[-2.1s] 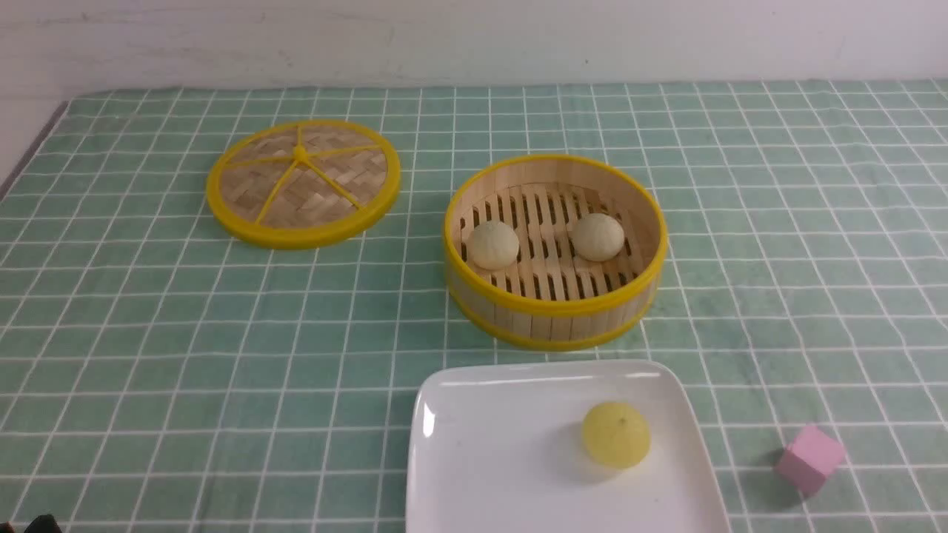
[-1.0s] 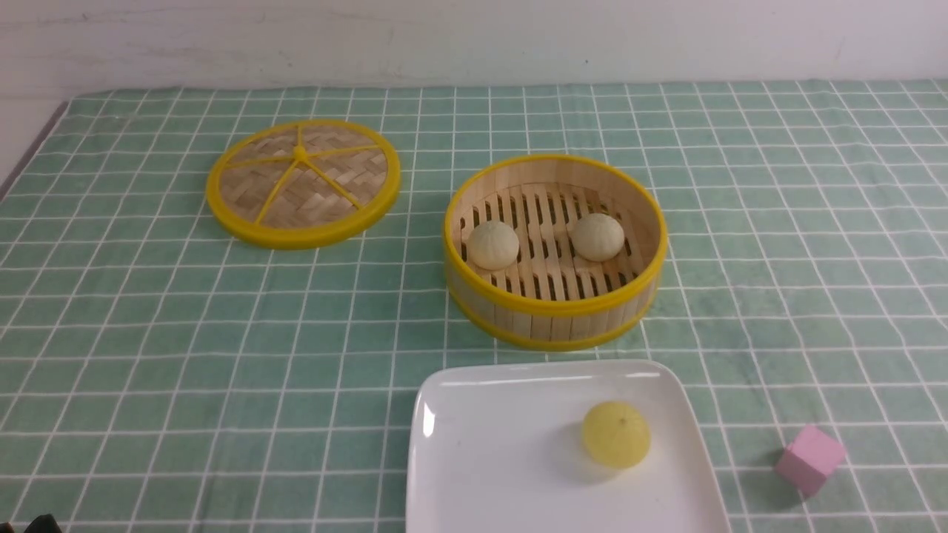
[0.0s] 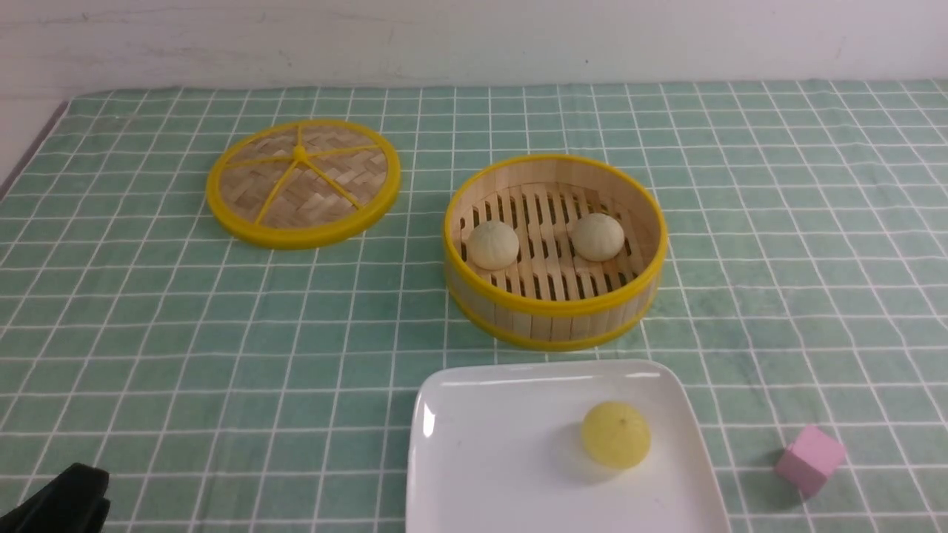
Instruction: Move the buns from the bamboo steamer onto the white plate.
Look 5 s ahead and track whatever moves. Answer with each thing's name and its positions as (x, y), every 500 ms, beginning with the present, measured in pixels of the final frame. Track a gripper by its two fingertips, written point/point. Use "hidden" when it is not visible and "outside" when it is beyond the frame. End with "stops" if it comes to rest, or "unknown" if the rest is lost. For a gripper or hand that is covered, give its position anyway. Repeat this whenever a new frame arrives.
pale beige bun: (598, 237) (598, 237) (598, 237) (598, 237) (605, 259) (622, 316) hidden hidden (615, 530) stops
robot's left gripper: (92, 504)/(91, 479) (34, 433)/(38, 429) (164, 498)/(165, 498) (205, 460)/(208, 459) (203, 457)/(209, 454) (202, 456)/(210, 453) (199, 457)/(209, 453) (197, 450)/(209, 444) (274, 382)/(274, 382) (493, 258)/(503, 256) (480, 229)/(507, 232)
robot's right gripper: outside outside (768, 405)/(769, 406) (600, 261)/(622, 255) (602, 229)/(619, 224) (639, 235)/(641, 234) (603, 529)/(606, 527) (602, 496)/(644, 465) (891, 411)/(891, 411) (904, 450)/(905, 449) (899, 444)/(900, 443)

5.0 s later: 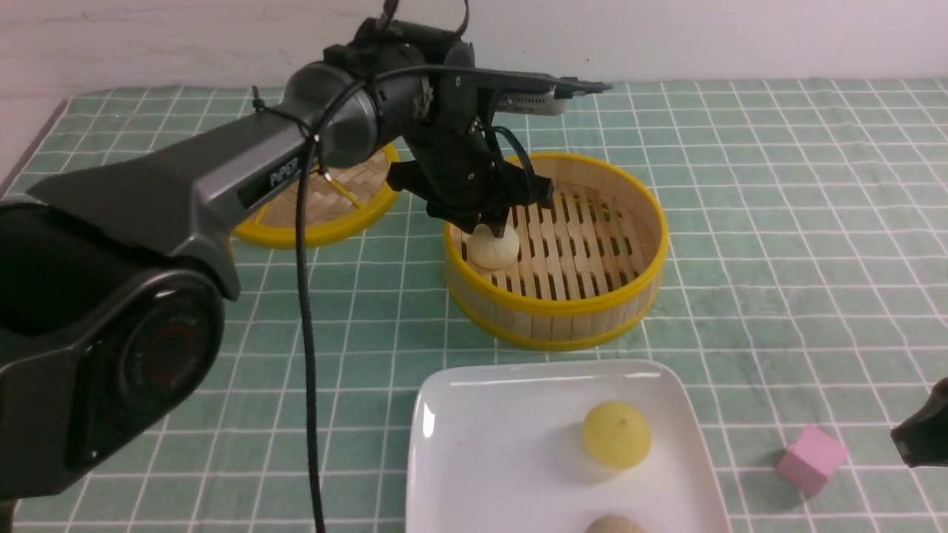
pale beige bun: (493, 244) (472, 223) (467, 242) (486, 320) (505, 398) (512, 429) stops
robot's left gripper: (480, 229)/(507, 232) (499, 176)/(501, 176) (491, 342)/(495, 343) (518, 413)/(540, 419) (520, 393)/(558, 404) (520, 393)/(558, 404) (520, 393)/(558, 404) (517, 393)/(555, 404) (509, 358)/(530, 365) (301, 238)/(301, 239) (132, 345)/(132, 345)
robot's right gripper: (899, 444)/(900, 443) (894, 442)/(897, 441) (893, 443)/(898, 441) outside outside outside outside outside outside stops

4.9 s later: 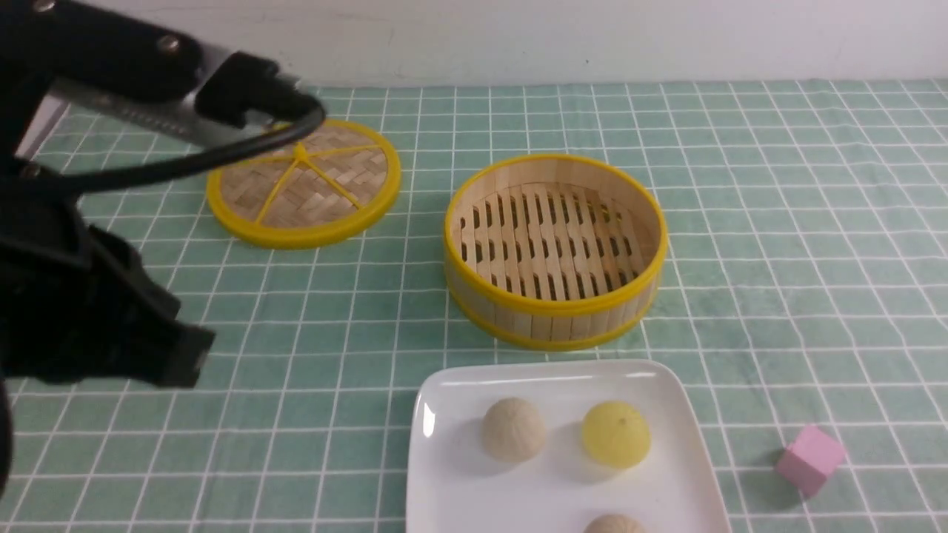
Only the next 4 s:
robot's left gripper: (165, 307)/(165, 307) (153, 414)/(153, 415) (271, 433)/(273, 433) (261, 447)/(265, 449) (70, 439)/(77, 440) (17, 520)/(27, 519) outside stops

